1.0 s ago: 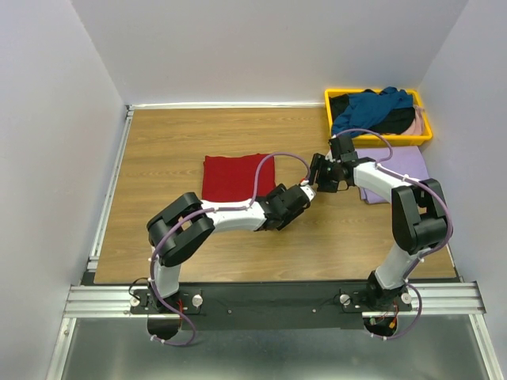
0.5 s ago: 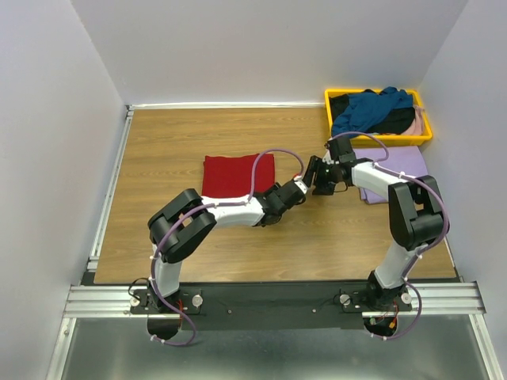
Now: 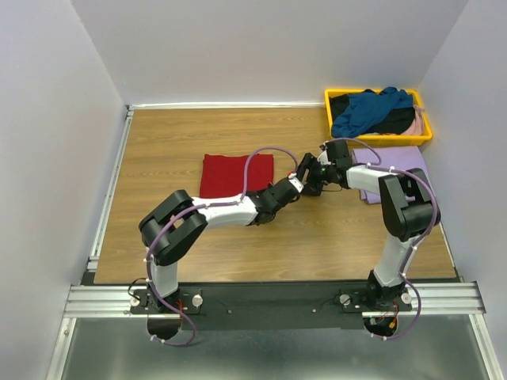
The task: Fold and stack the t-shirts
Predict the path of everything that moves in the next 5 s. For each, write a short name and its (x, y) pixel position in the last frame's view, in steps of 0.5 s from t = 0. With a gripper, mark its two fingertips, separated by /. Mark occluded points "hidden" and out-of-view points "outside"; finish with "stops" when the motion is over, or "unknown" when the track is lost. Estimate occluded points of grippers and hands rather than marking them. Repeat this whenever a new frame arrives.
folded red t-shirt: (237, 177) (237, 177) (239, 178) (254, 184) (286, 193) (333, 184) (353, 173) (370, 170) (384, 168) (398, 169) (401, 169)
robot's left gripper: (261, 204)/(261, 204) (263, 198)/(263, 198) (266, 197)/(266, 197) (271, 184)/(285, 195) (215, 141)/(237, 145) (185, 154)/(210, 154) (185, 155)/(212, 155) (186, 155)/(212, 156) (186, 155)/(213, 155) (187, 156)/(214, 157) (190, 159)/(215, 160)
robot's right gripper: (286, 181)/(297, 191) (270, 176)/(277, 188) (256, 180)/(263, 189) (265, 193)/(265, 193) (307, 192)/(307, 192) (360, 174)/(360, 174) (376, 157)/(376, 157) (392, 152)/(392, 152) (411, 151)/(411, 151) (422, 159)/(422, 159) (419, 164)/(428, 162)

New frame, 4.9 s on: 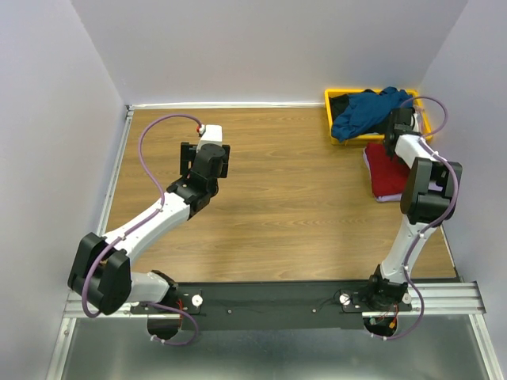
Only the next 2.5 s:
robot's left gripper: (190, 158)/(215, 160) (191, 159)/(215, 161) (193, 155)/(218, 155) (166, 155)/(194, 147) (151, 186)/(176, 176) unknown
robot's right gripper: (421, 164)/(423, 164) (424, 154)/(443, 154) (429, 121)/(457, 136) (420, 159)/(449, 175) (428, 186)/(460, 203) unknown

